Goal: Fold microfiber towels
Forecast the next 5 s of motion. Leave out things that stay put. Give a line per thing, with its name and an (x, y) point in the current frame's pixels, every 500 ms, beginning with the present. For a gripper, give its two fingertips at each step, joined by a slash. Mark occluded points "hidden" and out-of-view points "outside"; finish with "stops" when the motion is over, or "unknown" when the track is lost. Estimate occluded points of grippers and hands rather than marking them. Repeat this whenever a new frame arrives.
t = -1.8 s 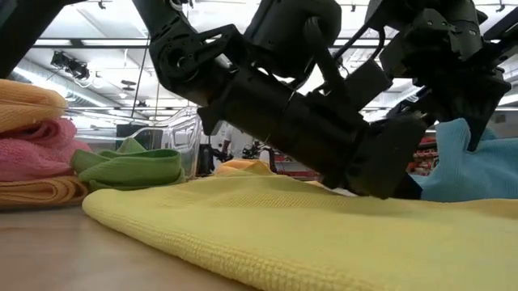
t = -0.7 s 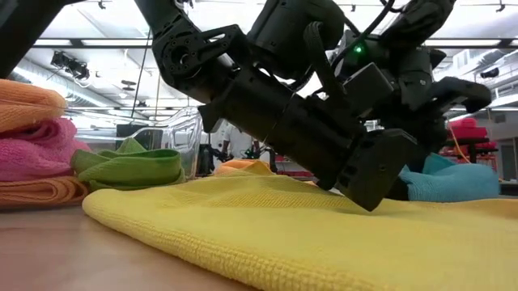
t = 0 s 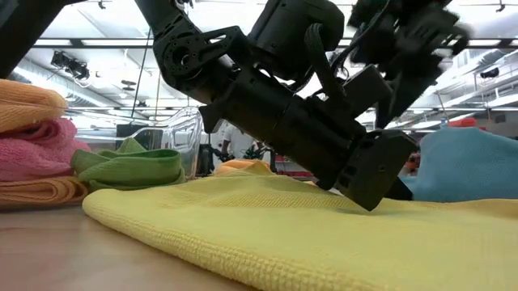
blue microfiber towel: (468, 168) (469, 169) (469, 169) (473, 168) (479, 173) (474, 174) (467, 174) (461, 170) (456, 166) (457, 183) (457, 187)
robot's left gripper: (412, 207)/(414, 207) (411, 203)/(412, 204) (410, 203)/(412, 204) (408, 203)/(411, 204) (409, 201)/(412, 202) (447, 114)/(451, 113) (490, 159)/(492, 159) (511, 134)/(512, 134) (508, 126)/(509, 126) (500, 172)/(502, 172) (491, 188)/(495, 189)
robot's right gripper: (393, 118)/(380, 130) (463, 128)/(442, 132) (461, 143)/(439, 147) outside/(486, 131) outside/(501, 155) outside outside/(506, 185) (480, 161)/(458, 158) (462, 179)/(445, 174) outside/(502, 184) outside

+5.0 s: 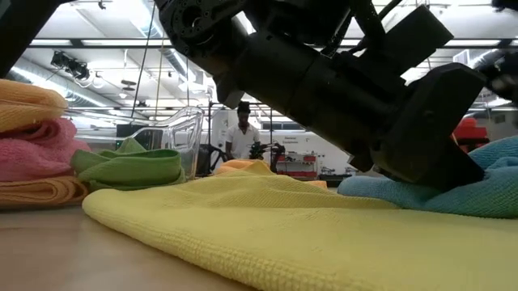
blue microfiber towel: (457, 187) (454, 190) (452, 187) (450, 187) (449, 188) (447, 188) (447, 188) (447, 188) (460, 189) (479, 192) (490, 179)
robot's left gripper: (491, 188)/(495, 189) outside (514, 140)/(516, 140) outside (508, 175)/outside (491, 190)/(499, 194) (486, 191)/(489, 191) (478, 196)/(483, 198) (477, 188)/(491, 191) (465, 159)/(481, 159) (483, 214)/(491, 217)
robot's right gripper: outside (505, 158)/(469, 160) outside outside/(484, 167) (501, 131)/(471, 135) outside/(499, 138) outside/(500, 174) outside/(511, 190) outside outside outside

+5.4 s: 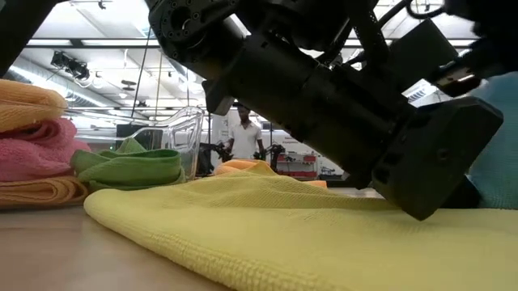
blue microfiber towel: (495, 158) (490, 184) (479, 186) (463, 182) (463, 184) (465, 186) (465, 186) (464, 186) (463, 185) (463, 186) (463, 194)
robot's left gripper: (482, 221)/(489, 224) (483, 224)/(490, 228) (474, 221)/(481, 225) (470, 171)/(474, 172) (443, 188)/(446, 189) (441, 190)/(442, 190) (439, 190)/(442, 191) (439, 191)/(442, 192) (439, 192)/(443, 193) (438, 195)/(443, 197) (437, 196)/(444, 198)
robot's right gripper: (513, 123)/(509, 124) (461, 173)/(459, 173) (466, 203)/(450, 199) (470, 200)/(443, 195) (475, 191)/(445, 187) (513, 90)/(466, 107) (493, 176)/(467, 181) (451, 180)/(437, 182) (427, 159)/(419, 161) (453, 136)/(423, 146) (479, 201)/(432, 197)

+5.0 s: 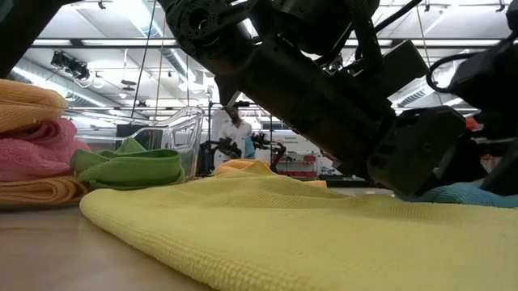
blue microfiber towel: (463, 194) (463, 194) (463, 190) (463, 189) (463, 188) (461, 186) (458, 188) (466, 175) (467, 164) (460, 160) (453, 158)
robot's left gripper: (437, 196)/(444, 198) (436, 196)/(444, 199) (435, 196)/(444, 199) (436, 196)/(445, 199) (436, 198)/(444, 201) (436, 199)/(444, 202) (409, 164)/(413, 165) (390, 155)/(404, 155) (412, 129)/(447, 113) (402, 143)/(443, 127) (413, 141)/(435, 128)
robot's right gripper: (479, 201)/(432, 197) (463, 176)/(422, 173) (458, 178)/(427, 176) (480, 194)/(440, 193) (431, 163)/(413, 168) (443, 202)/(425, 209) (457, 208)/(455, 208) (447, 164)/(445, 165) (451, 144)/(449, 144) (446, 139)/(444, 140) (436, 130)/(433, 130)

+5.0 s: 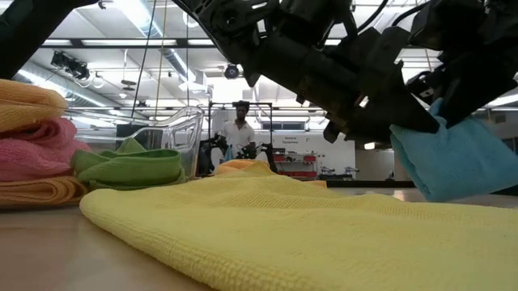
blue microfiber towel: (453, 158) (433, 149) (368, 116) (276, 77) (216, 77) (164, 79) (148, 100) (140, 126) (134, 146) stops
robot's left gripper: (413, 141)/(435, 128) (420, 129)/(423, 128) (370, 106)/(371, 105) (271, 54)/(272, 53) (215, 53)/(215, 52) (167, 67)/(168, 66) (135, 86)/(136, 83) (121, 142)/(123, 140) (127, 133)/(132, 119) (146, 96)/(151, 84) (195, 93)/(197, 82)
robot's right gripper: (436, 130)/(433, 130) (443, 125)/(428, 129) (433, 84)/(418, 93) (425, 95)/(415, 100) (429, 95)/(419, 101) (433, 90)/(421, 97) (426, 89)/(416, 94) (424, 88)/(415, 93) (423, 88)/(414, 92) stops

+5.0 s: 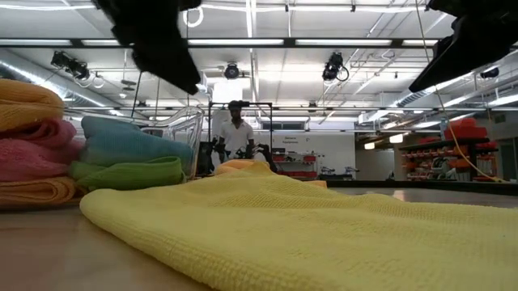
light orange microfiber towel: (259, 175) (259, 175) (259, 175) (263, 171) (305, 151) (334, 132) (340, 121) (344, 116) (348, 117) (343, 122) (338, 126)
robot's left gripper: (195, 93)/(197, 82) (248, 142)/(255, 139) (262, 152)/(267, 152) (261, 170)/(262, 169) (322, 67)/(322, 66) (334, 49)/(334, 48) outside outside outside outside outside
robot's right gripper: (421, 86)/(412, 90) (418, 83)/(409, 88) (419, 84)/(409, 88) (417, 83)/(407, 86) (409, 72)/(401, 78) (410, 82)/(401, 85) (395, 85)/(378, 89) (410, 51)/(383, 67) (377, 126)/(357, 129) (359, 158)/(347, 157) (395, 189)/(381, 191)

